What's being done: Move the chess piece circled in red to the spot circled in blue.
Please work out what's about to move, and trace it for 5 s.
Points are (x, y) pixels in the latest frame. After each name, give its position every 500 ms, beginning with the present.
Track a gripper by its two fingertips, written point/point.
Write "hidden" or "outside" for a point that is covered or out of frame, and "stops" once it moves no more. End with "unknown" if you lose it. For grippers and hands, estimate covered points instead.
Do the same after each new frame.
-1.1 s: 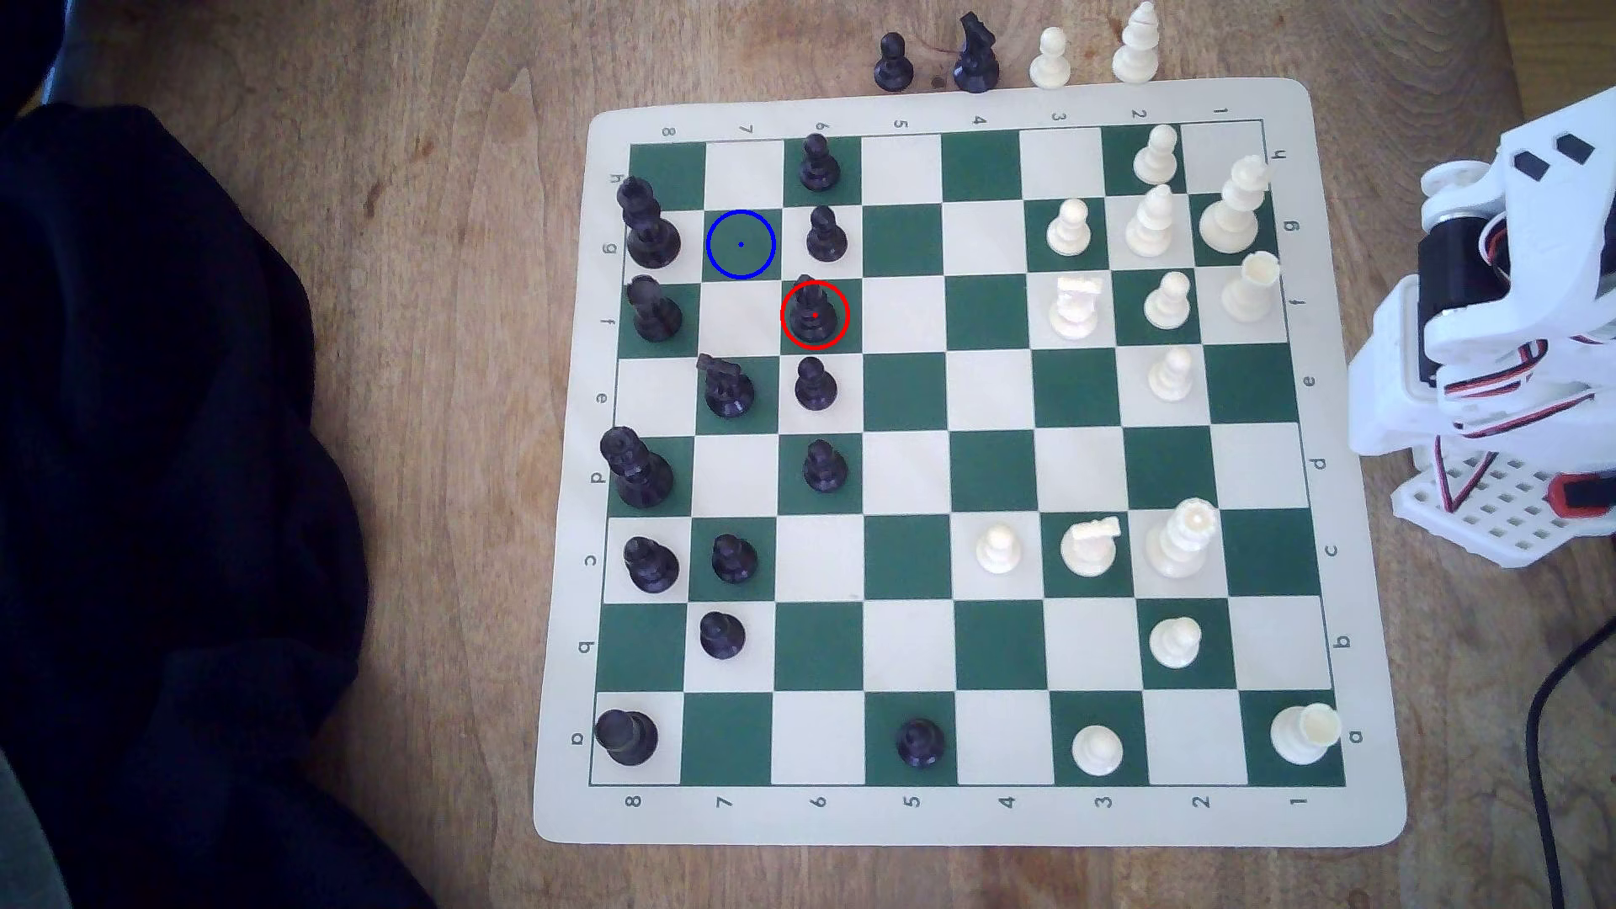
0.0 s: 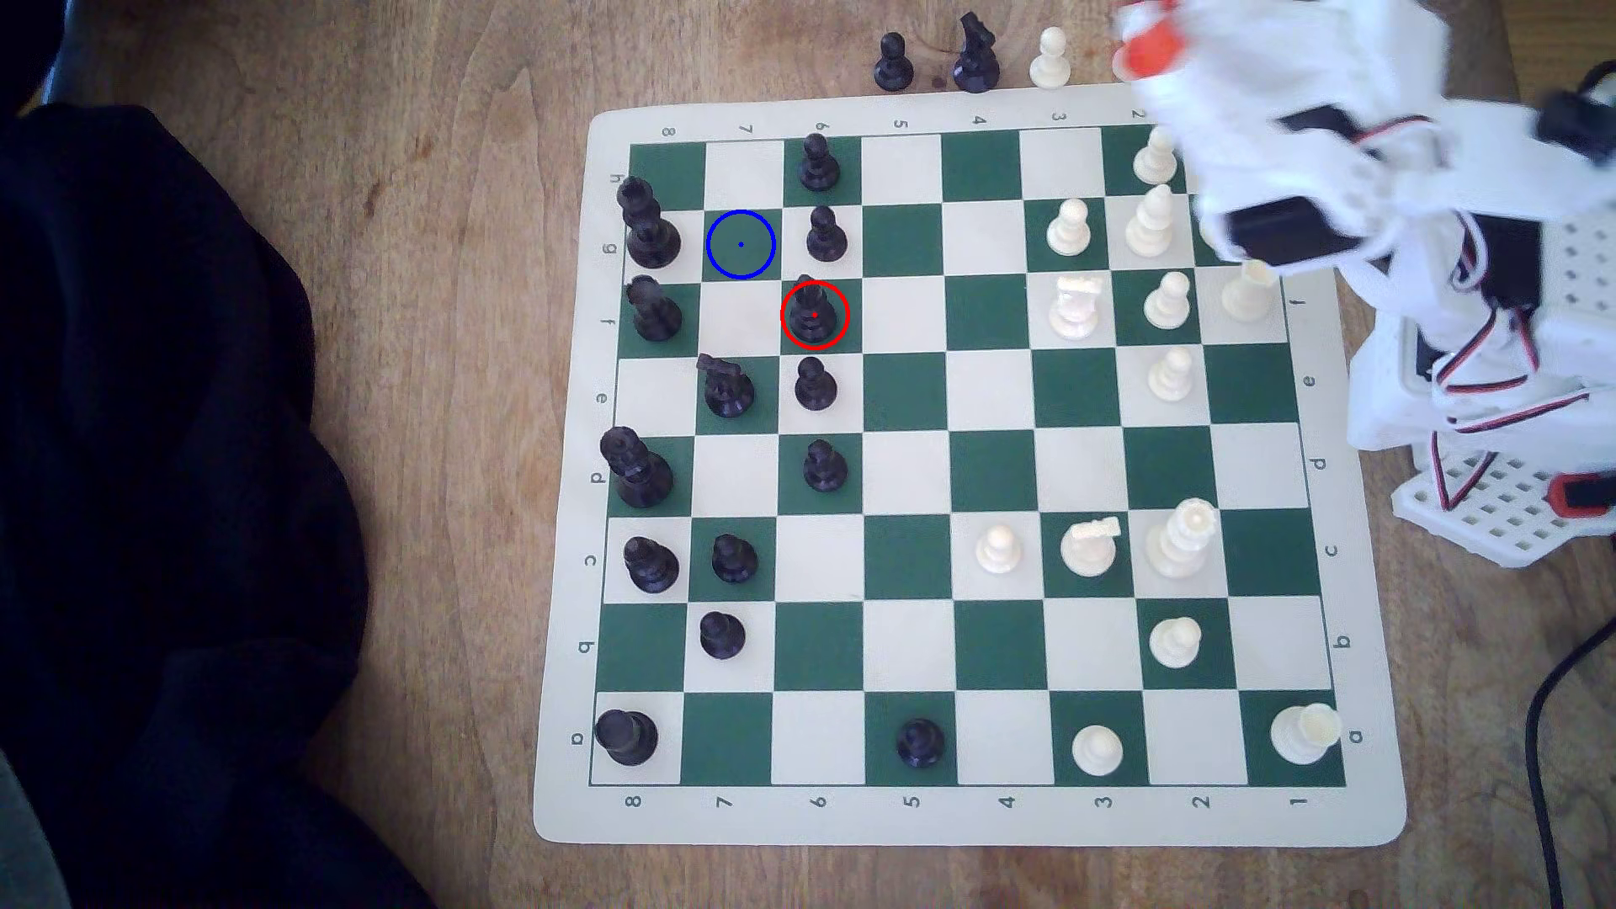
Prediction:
gripper: (1077, 51)/(1077, 51) (984, 197)/(984, 197) (950, 230)/(950, 229) (861, 283)/(862, 273) (806, 263)/(812, 240) (782, 286)/(790, 259) (778, 279)/(787, 251) (784, 296)/(792, 268) (787, 309)/(795, 277) (791, 310)/(798, 279) (794, 310)/(799, 293)

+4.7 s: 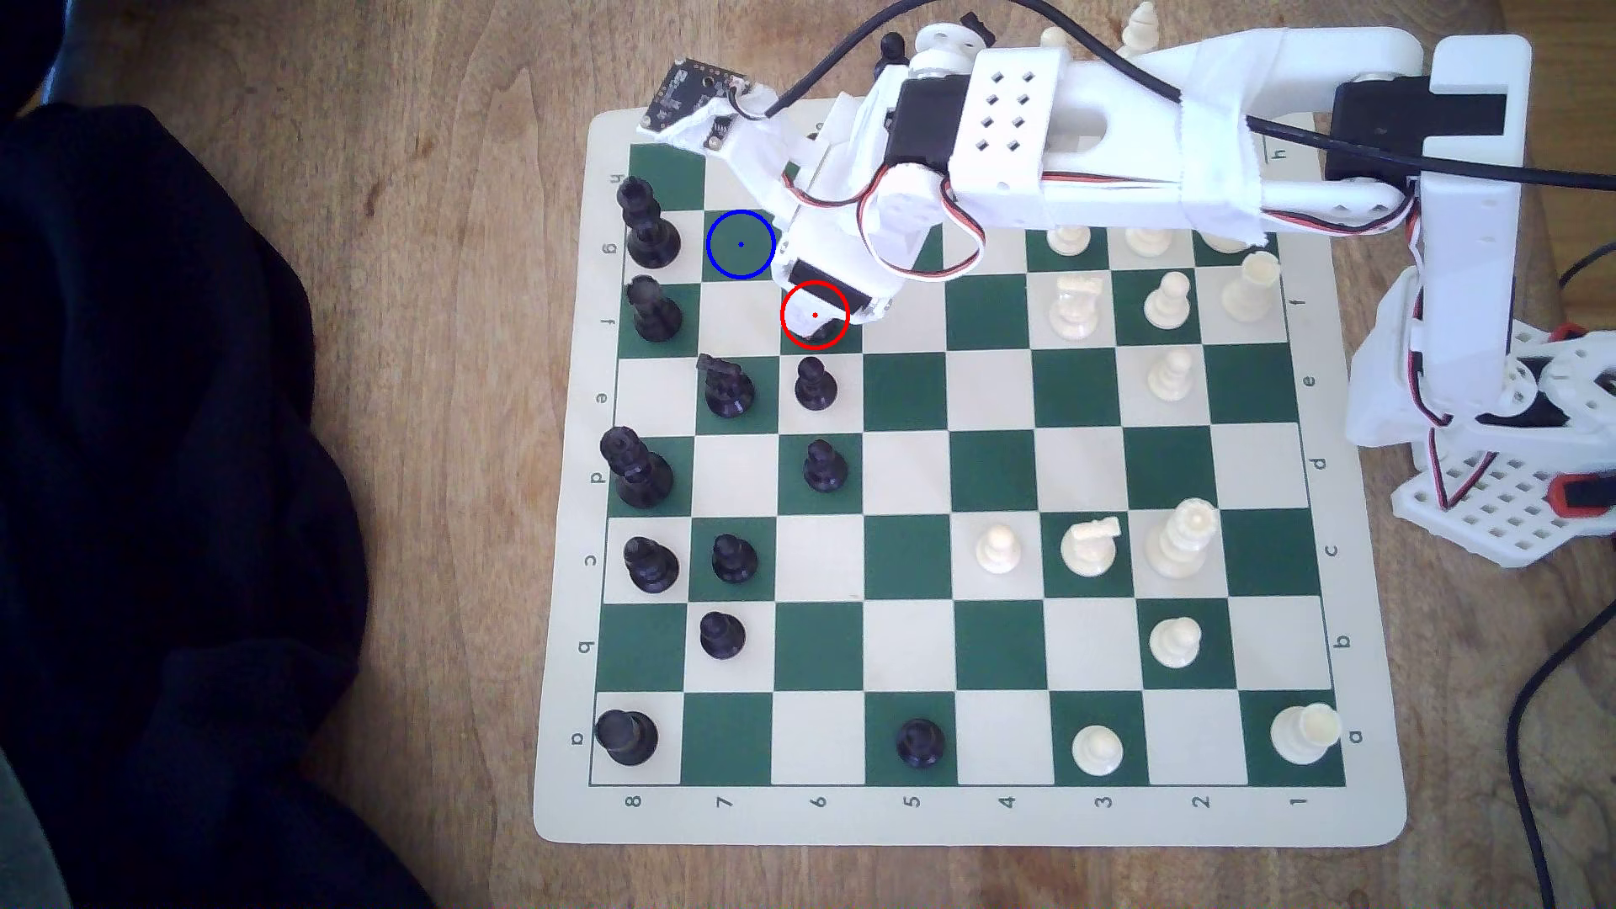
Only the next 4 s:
black chess bishop: (813, 311) (792, 270) (770, 229) (755, 210) (749, 225) (744, 240) hidden hidden hidden
gripper: (794, 311)/(801, 282) (802, 319)/(806, 303) (787, 268)/(791, 250) (736, 199)/(740, 182) (731, 233)/(735, 216) (731, 230)/(735, 214) (741, 232)/(745, 217) (736, 235)/(740, 220) (730, 236)/(745, 186)

